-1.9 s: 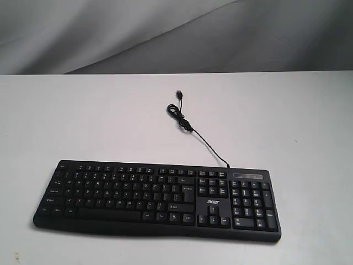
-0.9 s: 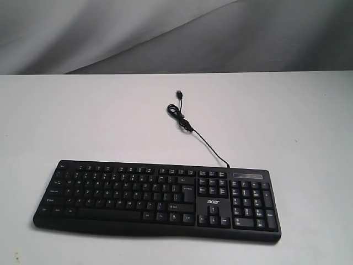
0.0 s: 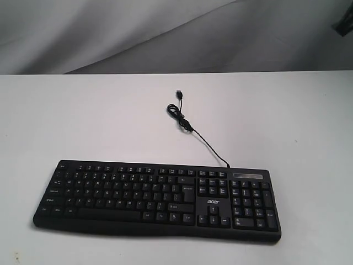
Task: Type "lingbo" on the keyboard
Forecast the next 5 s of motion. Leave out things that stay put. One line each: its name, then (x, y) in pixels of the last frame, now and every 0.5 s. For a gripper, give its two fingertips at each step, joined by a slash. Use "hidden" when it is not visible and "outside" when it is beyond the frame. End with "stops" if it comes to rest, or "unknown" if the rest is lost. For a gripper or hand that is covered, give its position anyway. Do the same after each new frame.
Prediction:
robot's right gripper: outside (180, 80)/(180, 80) (137, 160)/(137, 160) (134, 191)/(134, 191) (136, 195)/(136, 195) (140, 195)/(140, 195) (141, 196)/(141, 196) (132, 185)/(132, 185) (131, 185)/(131, 185) (128, 179)/(128, 179) (111, 201)/(111, 201)

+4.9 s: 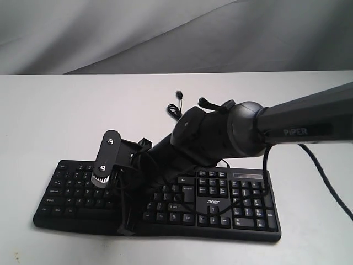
robot's right gripper: (111, 200)/(111, 200) (113, 203)/(113, 203) (114, 205)/(114, 205) (101, 188)/(101, 188) (102, 192)/(102, 192) (100, 189)/(100, 189) (101, 193)/(101, 193) (101, 193)/(101, 193) (100, 196)/(100, 196) (100, 199)/(100, 199) (102, 202)/(102, 202)

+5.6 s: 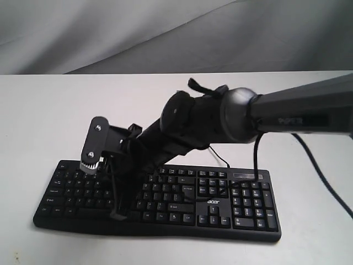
robot's right gripper: (103, 187)/(103, 187) (138, 176)/(138, 176) (138, 186)/(138, 186) (141, 188)/(141, 188) (141, 189)/(141, 189) (139, 132)/(139, 132) outside outside outside outside outside

